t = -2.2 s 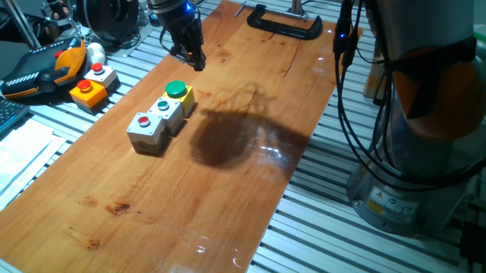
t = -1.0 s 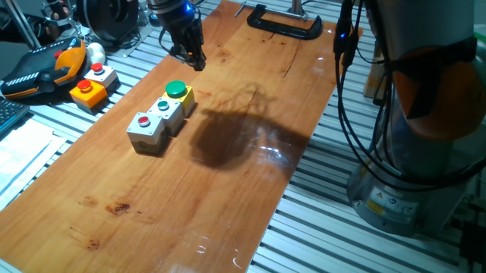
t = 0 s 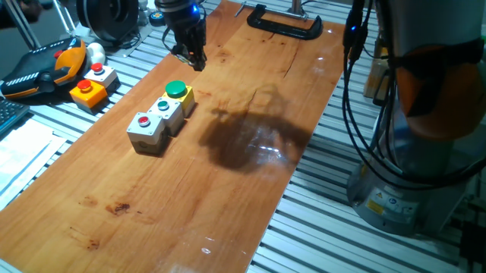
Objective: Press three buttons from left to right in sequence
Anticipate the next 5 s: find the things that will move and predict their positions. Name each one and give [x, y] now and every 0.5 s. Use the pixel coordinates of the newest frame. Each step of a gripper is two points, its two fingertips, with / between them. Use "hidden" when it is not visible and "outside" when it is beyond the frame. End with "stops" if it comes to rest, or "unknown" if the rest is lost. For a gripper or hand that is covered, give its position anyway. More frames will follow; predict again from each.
gripper: [200, 67]/[200, 67] [200, 66]/[200, 66] [198, 67]/[198, 67] [190, 72]/[190, 72] [184, 76]/[184, 76] [184, 76]/[184, 76] [184, 76]/[184, 76] [180, 69]/[180, 69] [178, 79]/[178, 79] [176, 81]/[176, 81] [175, 83]/[175, 83]

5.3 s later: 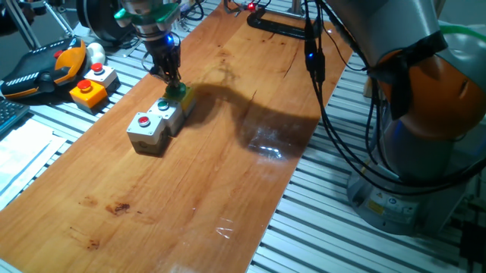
gripper: [174, 84]/[174, 84] [170, 81]/[170, 80] [161, 89]/[171, 80] [160, 96]/[172, 86] [161, 99]/[174, 87] [164, 101]/[177, 89] stops

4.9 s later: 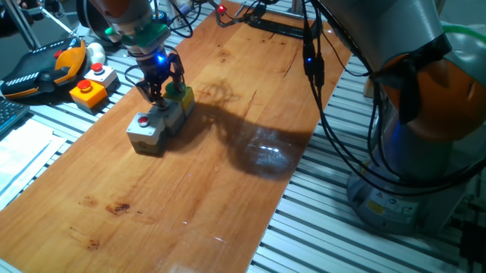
gripper: [164, 104]/[178, 90] [161, 100]/[176, 86] [155, 98]/[171, 84] [154, 97]/[170, 86] [154, 97]/[171, 86] [152, 98]/[173, 82] [153, 98]/[170, 84] [142, 107]/[161, 92] [141, 114]/[161, 99] [142, 117]/[162, 102] [145, 118]/[164, 102]

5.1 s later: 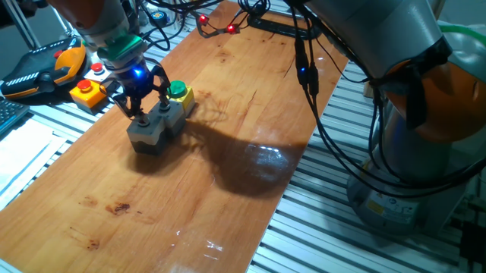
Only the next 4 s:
gripper: [145, 118]/[165, 103] [145, 118]/[165, 102] [144, 119]/[164, 104] [144, 119]/[163, 103] [138, 111]/[158, 96] [140, 110]/[158, 95] [146, 105]/[157, 96] [157, 92]/[157, 91] [162, 88]/[162, 88]

